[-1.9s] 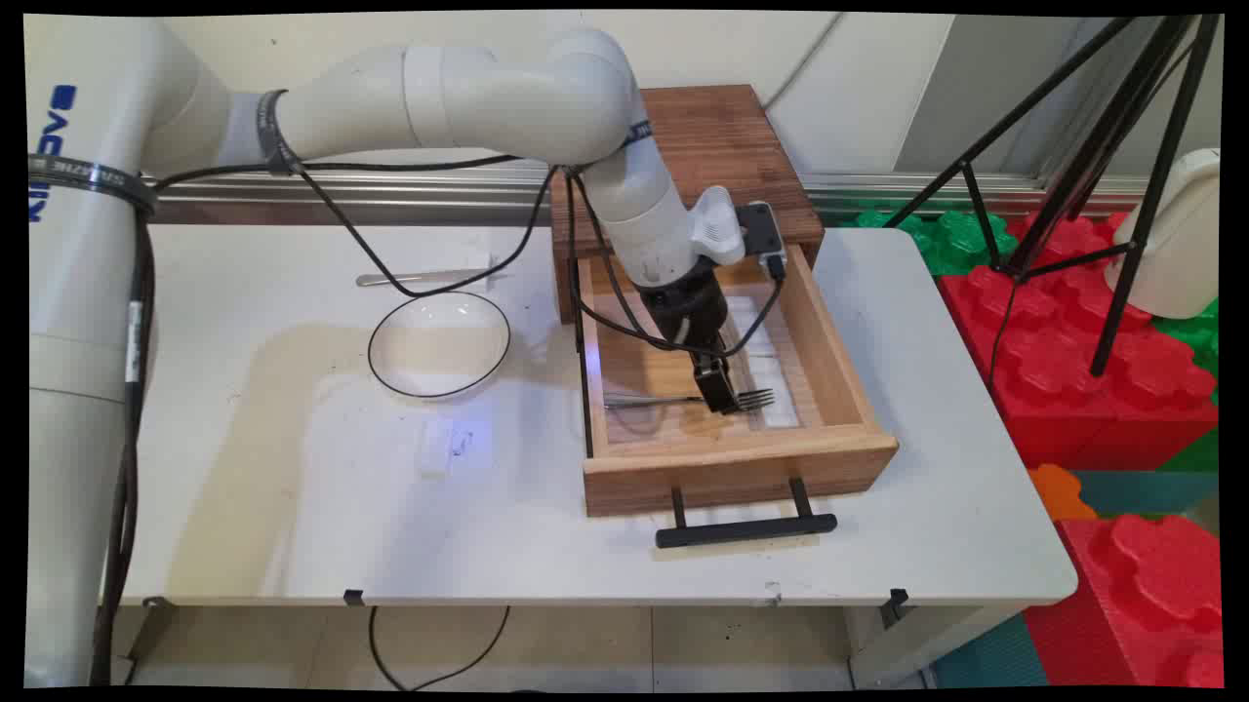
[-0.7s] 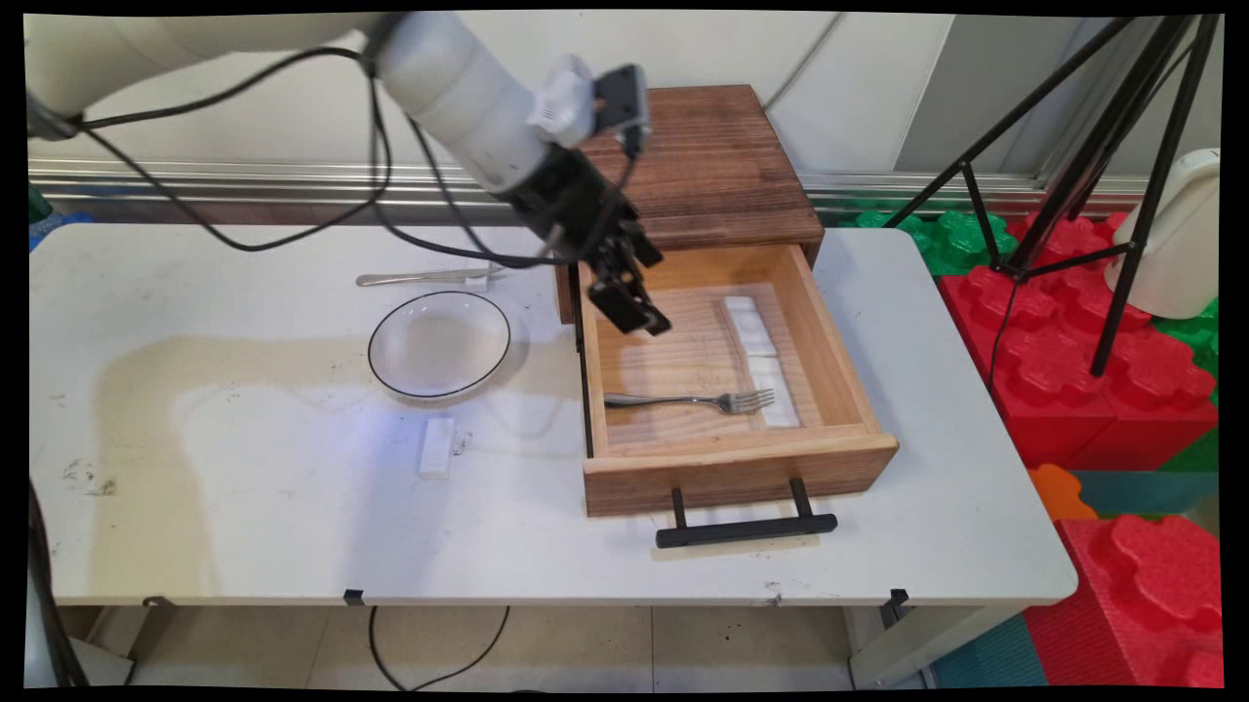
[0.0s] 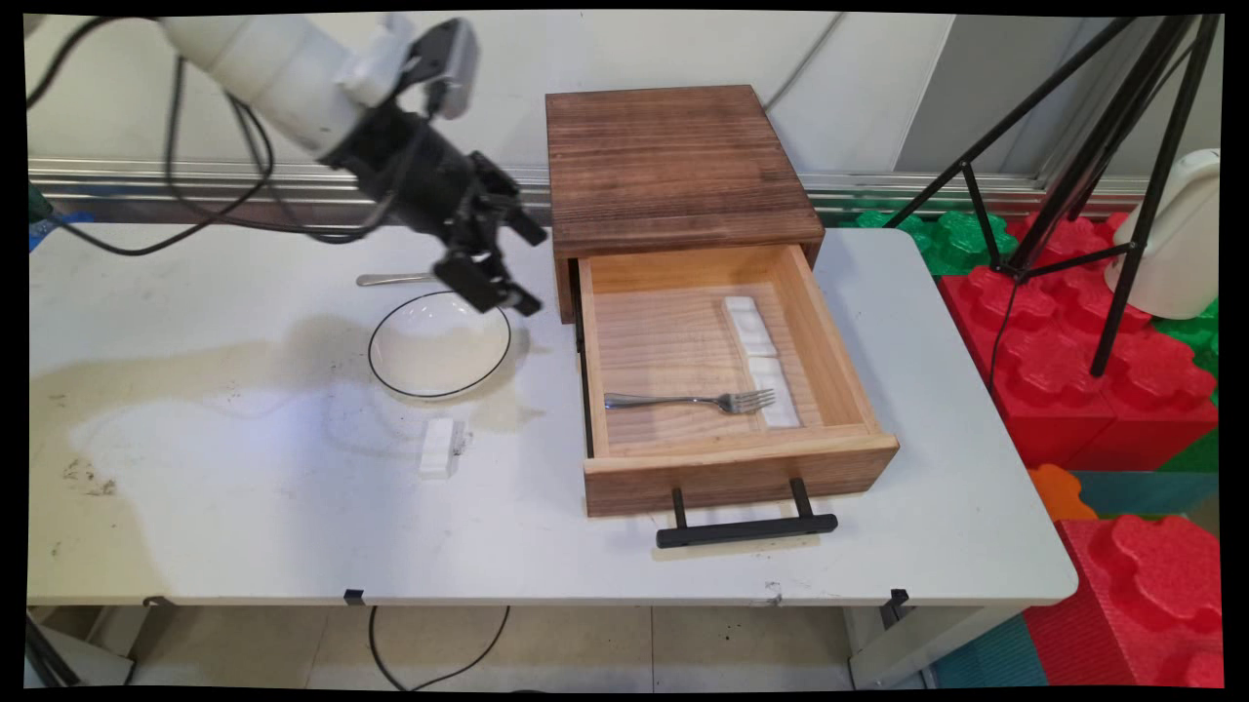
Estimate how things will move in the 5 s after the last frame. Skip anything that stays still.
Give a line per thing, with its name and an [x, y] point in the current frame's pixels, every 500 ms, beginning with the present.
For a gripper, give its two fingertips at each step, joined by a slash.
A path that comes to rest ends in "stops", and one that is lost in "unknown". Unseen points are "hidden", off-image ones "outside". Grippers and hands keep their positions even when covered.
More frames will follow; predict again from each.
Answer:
black robot gripper: [537, 308]/[543, 238] [445, 319]/[464, 247] [394, 328]/[416, 258] [345, 337]/[370, 268] [331, 326]/[353, 259] [328, 307]/[343, 242] [339, 273]/[341, 213] [352, 246]/[345, 190] [374, 247]/[373, 193] [396, 249]/[401, 197] [416, 260]/[425, 211]

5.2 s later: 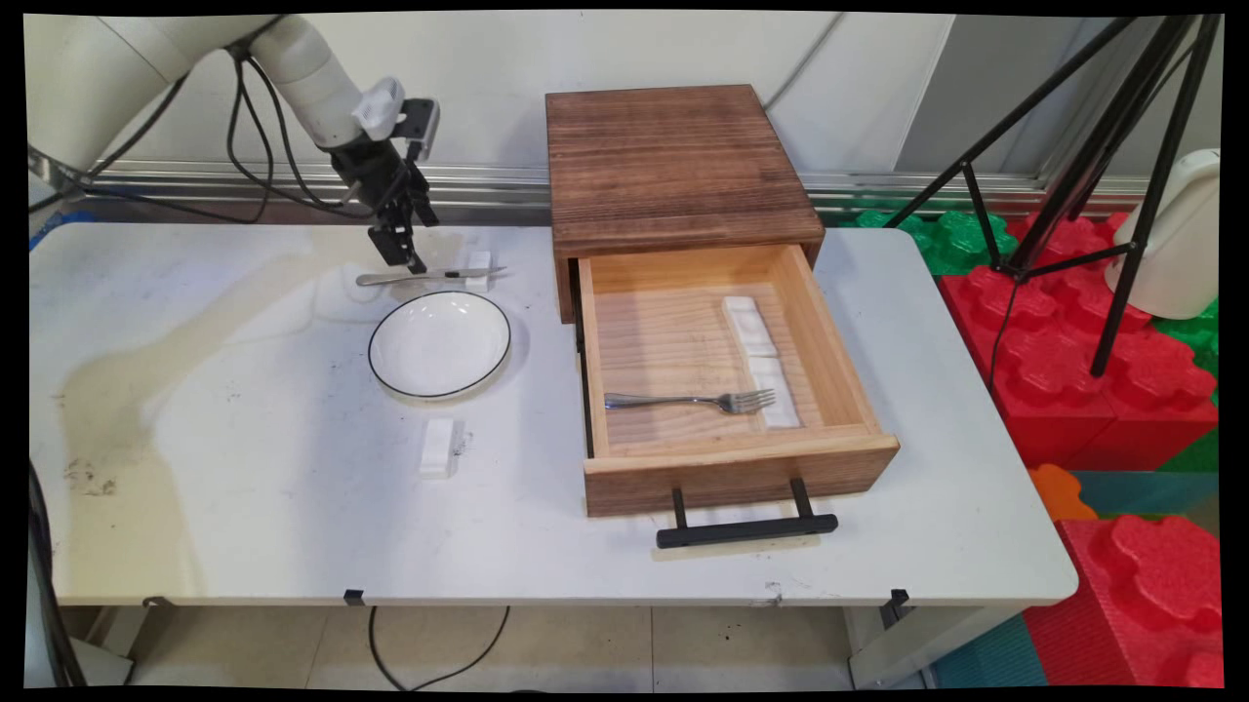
silver table knife: [429, 275] [429, 275] [429, 275] [428, 275] [412, 252] [391, 208] [396, 168] [430, 143] [504, 145] [592, 164] [664, 195]
black robot gripper: [422, 271]/[433, 222] [428, 287]/[443, 240] [432, 287]/[443, 255] [435, 284]/[440, 268] [425, 259]/[429, 248] [405, 215]/[409, 203] [409, 176]/[413, 162] [444, 154]/[448, 137] [515, 157]/[519, 140] [603, 176]/[606, 158] [676, 206]/[678, 189]

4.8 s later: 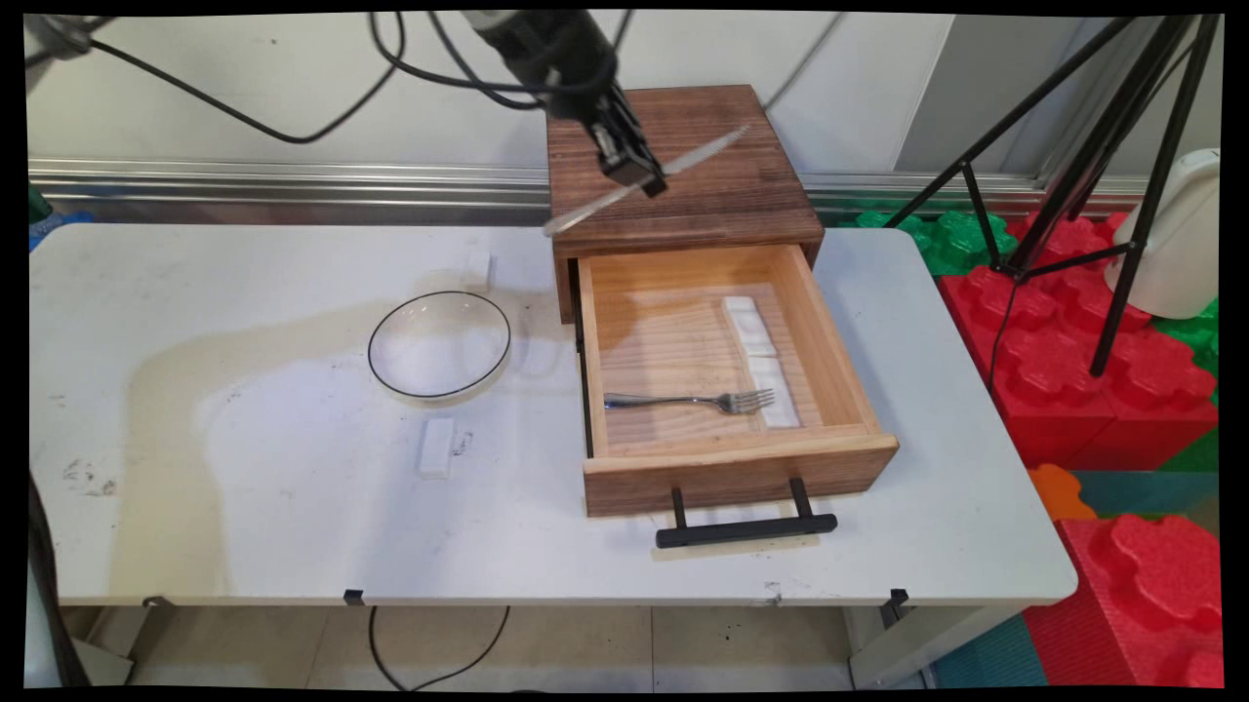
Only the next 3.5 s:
silver table knife: [646, 179] [691, 217] [708, 249] [711, 278] [711, 302] [707, 315] [703, 329] [701, 337]
black robot gripper: [658, 191]/[660, 174] [703, 228]/[705, 212] [720, 258]/[721, 243] [722, 286]/[723, 272] [725, 310]/[725, 296] [727, 324]/[727, 309] [730, 338]/[729, 323] [732, 347]/[730, 331]

